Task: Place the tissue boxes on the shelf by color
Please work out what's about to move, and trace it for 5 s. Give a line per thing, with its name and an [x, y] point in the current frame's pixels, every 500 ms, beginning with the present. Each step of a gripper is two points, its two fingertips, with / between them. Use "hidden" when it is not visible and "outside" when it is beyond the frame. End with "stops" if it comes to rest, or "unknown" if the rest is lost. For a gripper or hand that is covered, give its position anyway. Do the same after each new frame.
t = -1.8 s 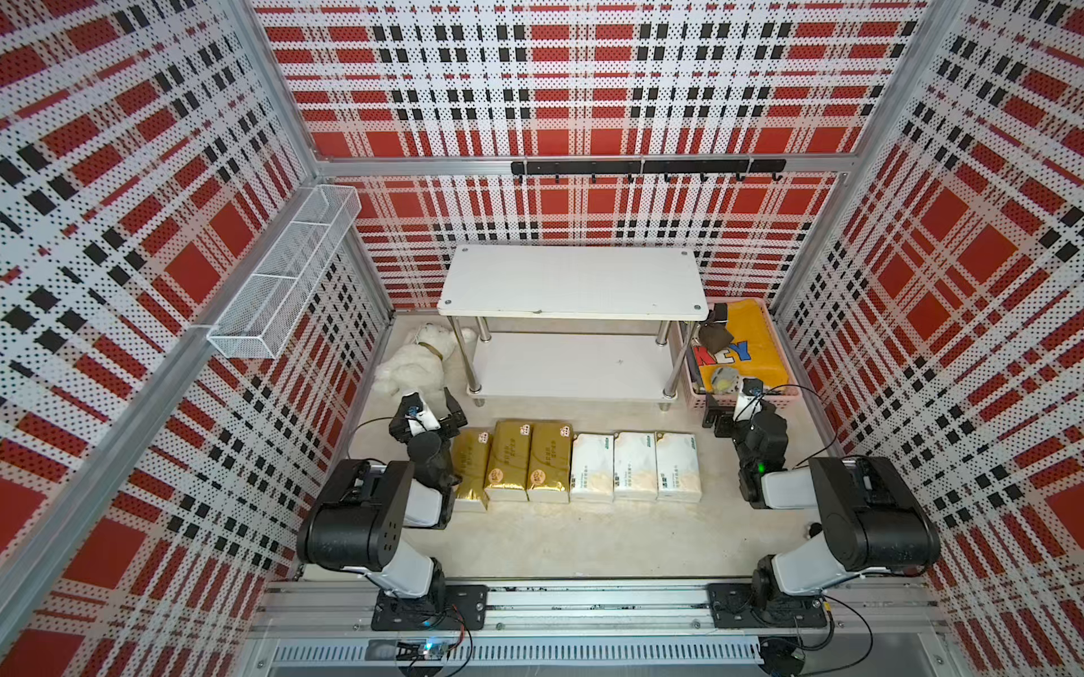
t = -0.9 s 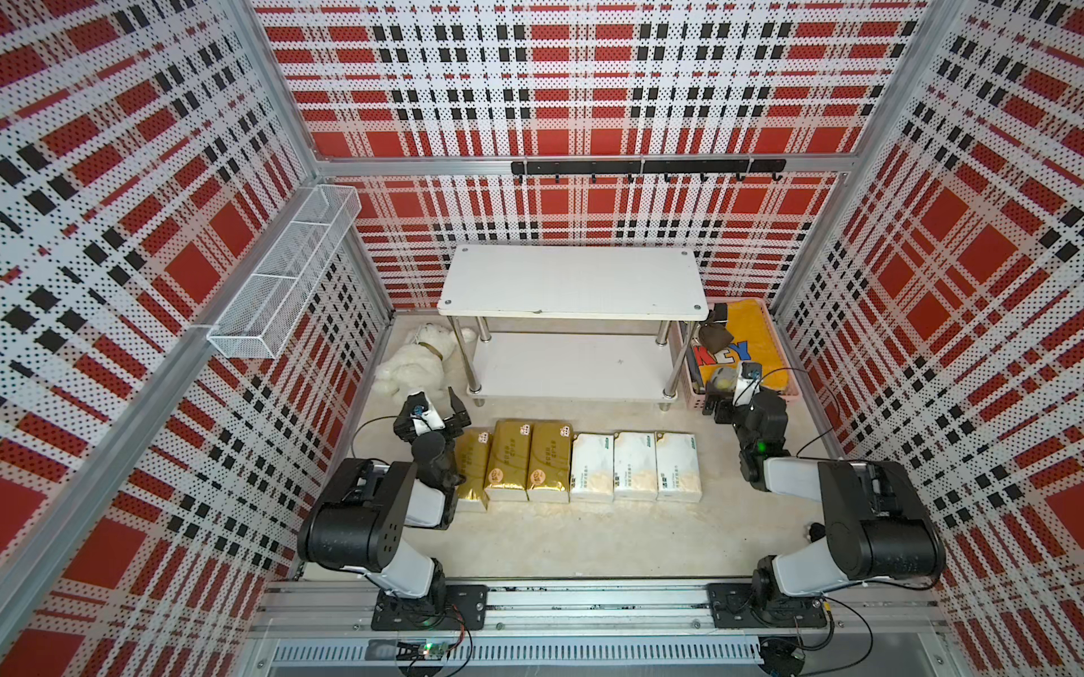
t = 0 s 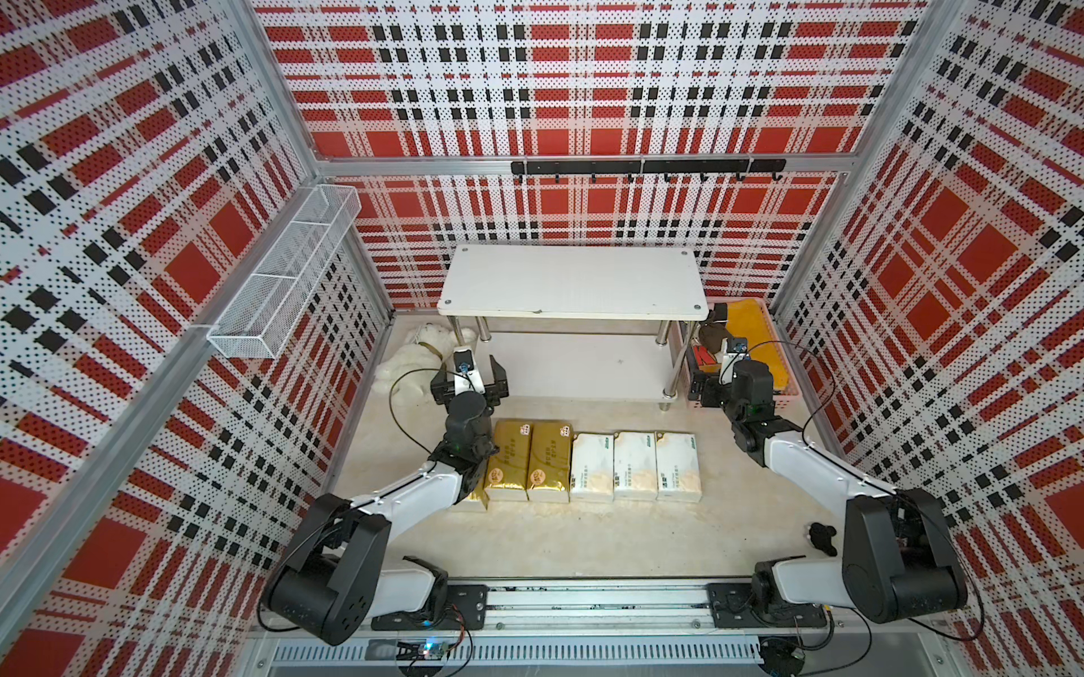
robot's left gripper: [444, 366]/[490, 358] [450, 391]/[493, 374] [421, 409]/[462, 385] stops
robot's right gripper: [692, 372]/[733, 374] [659, 383]/[699, 381] [663, 456]/[701, 463] [657, 463]/[696, 471] [656, 466]/[698, 474] [663, 466]/[705, 475] [676, 466]/[720, 476] [672, 465]/[715, 473] [670, 471]/[714, 475] stops

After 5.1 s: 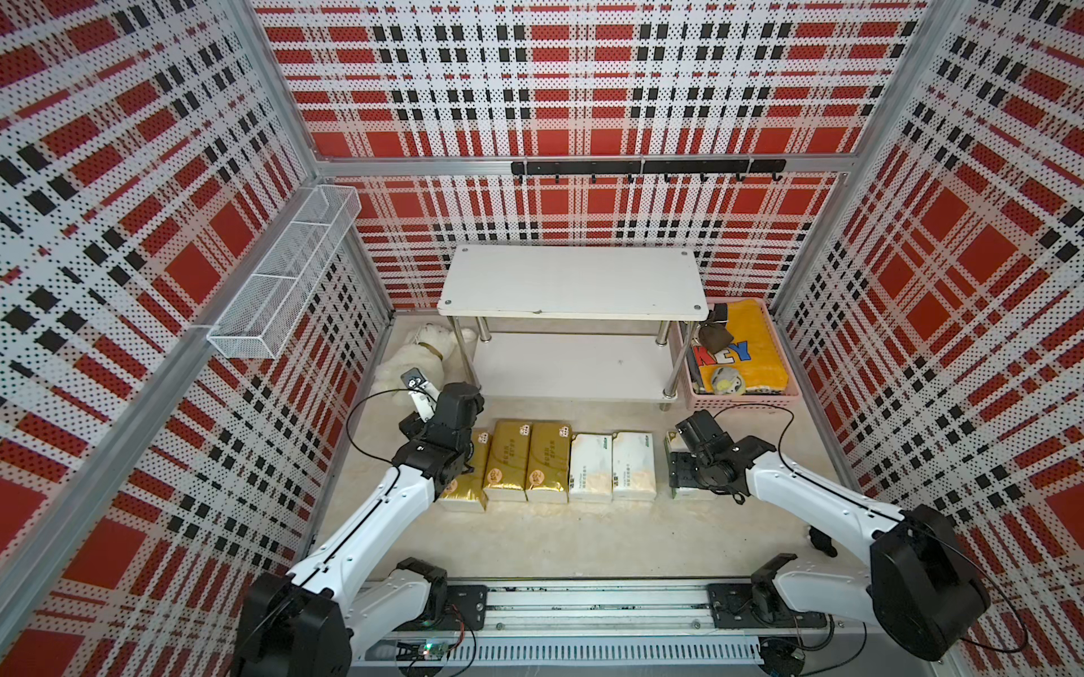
white tissue pack: [689, 465] [681, 438] [659, 418] [639, 396] [636, 383] [633, 371] [634, 364] stops
robot's left gripper: [415, 414]/[456, 388] [415, 414]/[456, 388] [412, 418]/[453, 392] [400, 416]/[443, 391] [389, 418]/[432, 391] stops
robot's right gripper: [672, 473]/[708, 476] [666, 448]/[702, 451] [648, 429]/[683, 429] [628, 406]/[661, 405] [619, 389]/[652, 388] [618, 372]/[649, 373] [618, 361]/[650, 364] [616, 359]/[649, 362] [615, 360]/[650, 363] [617, 362]/[655, 365] [620, 368]/[660, 370]

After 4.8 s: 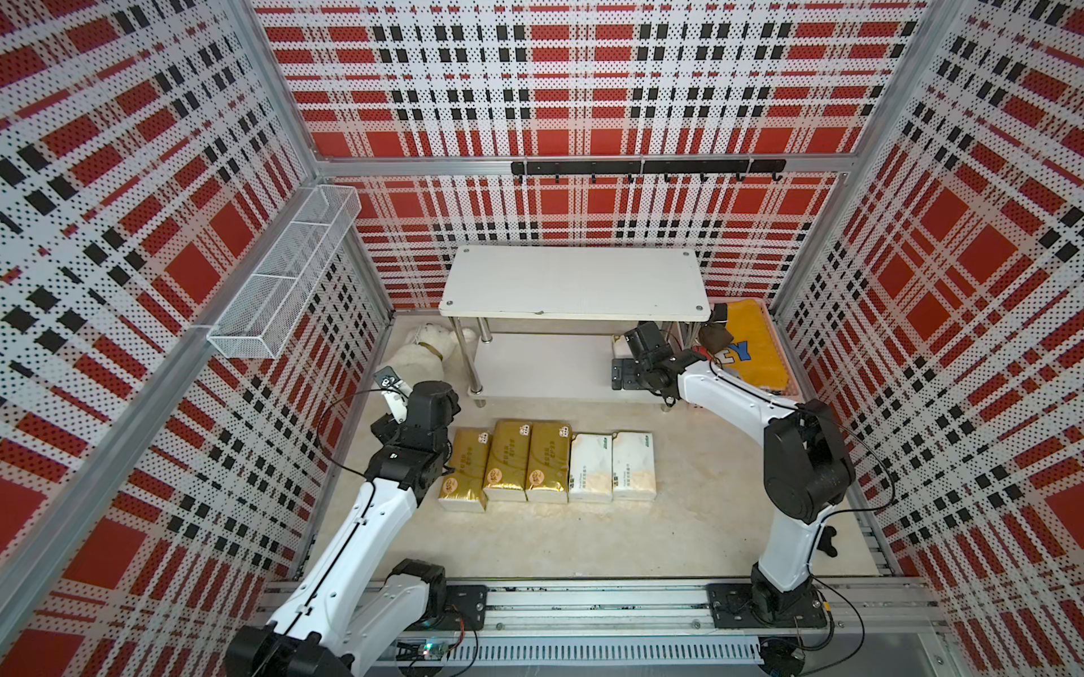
robot's right gripper: [618, 373]/[657, 374] [622, 375]/[662, 377] [630, 391]/[673, 393] [639, 419]/[683, 421] [634, 444]/[678, 447] [620, 462]/[663, 463] [613, 467]/[655, 467] [613, 469]/[655, 469] [624, 467]/[667, 468] [627, 463]/[669, 462] [626, 462]/[667, 458]

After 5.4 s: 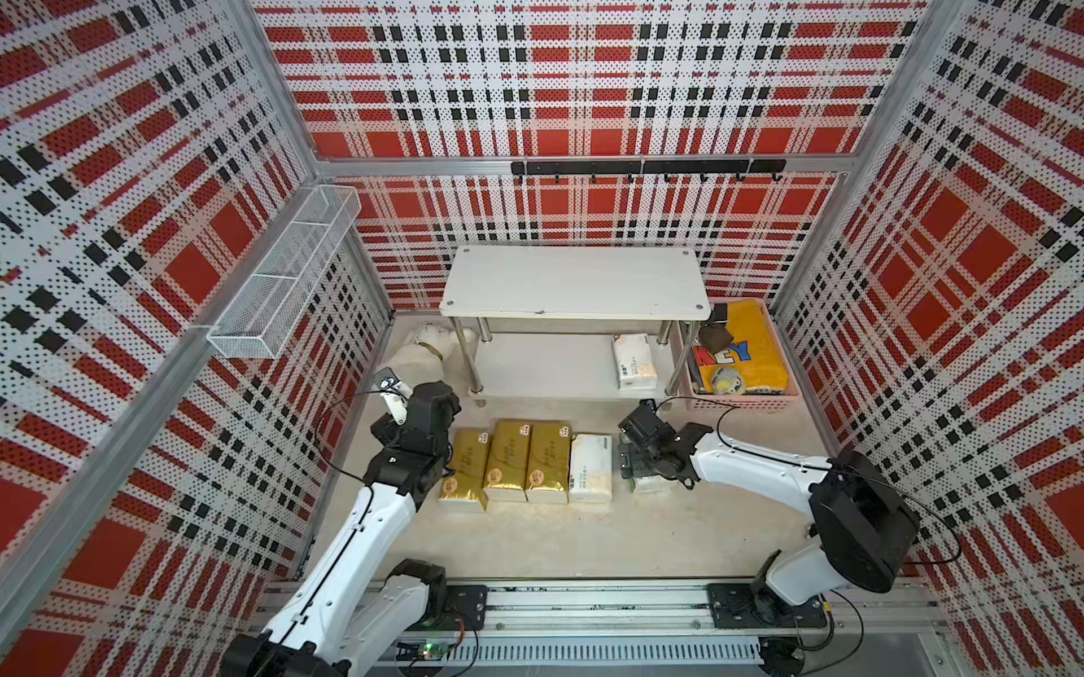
white tissue pack: [647, 460] [647, 462] [647, 462] [647, 462] [647, 462] [647, 462] [647, 462] [647, 462] [639, 435] [612, 395] [585, 376]
robot's right gripper: [626, 460]/[668, 457] [627, 458]/[668, 454] [631, 454]/[673, 449] [632, 461]/[673, 454] [628, 459]/[667, 452] [625, 463]/[665, 455] [623, 468]/[661, 460] [628, 468]/[661, 462] [623, 439]/[657, 434] [597, 397]/[631, 395] [568, 379]/[601, 379]

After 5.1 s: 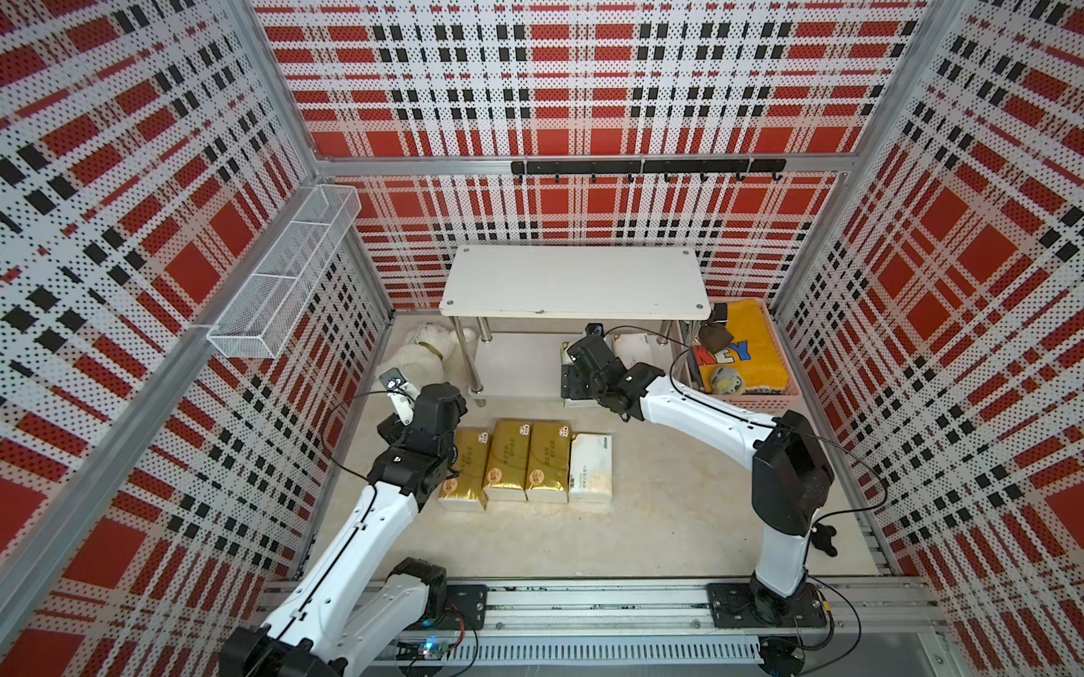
robot's right gripper: [564, 378]/[597, 378] [553, 366]/[585, 366] [554, 361]/[586, 363] [553, 365]/[584, 367] [554, 364]/[587, 366] [549, 361]/[586, 364] [551, 357]/[589, 361] [553, 354]/[590, 361] stops

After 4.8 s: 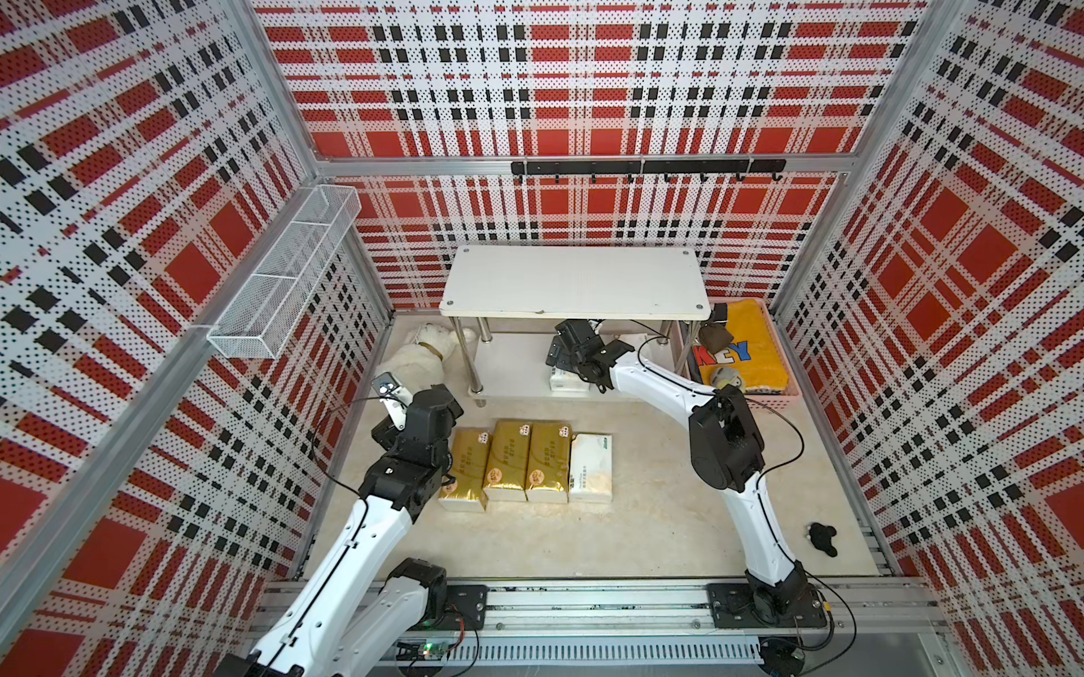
robot's right gripper: [556, 350]/[591, 362] [560, 351]/[596, 359] [563, 354]/[599, 361] [560, 350]/[595, 361] [559, 347]/[594, 360] [559, 349]/[593, 364] [558, 348]/[592, 365] [561, 347]/[596, 363] [573, 345]/[609, 358] [575, 340]/[611, 354] [575, 355]/[612, 368]

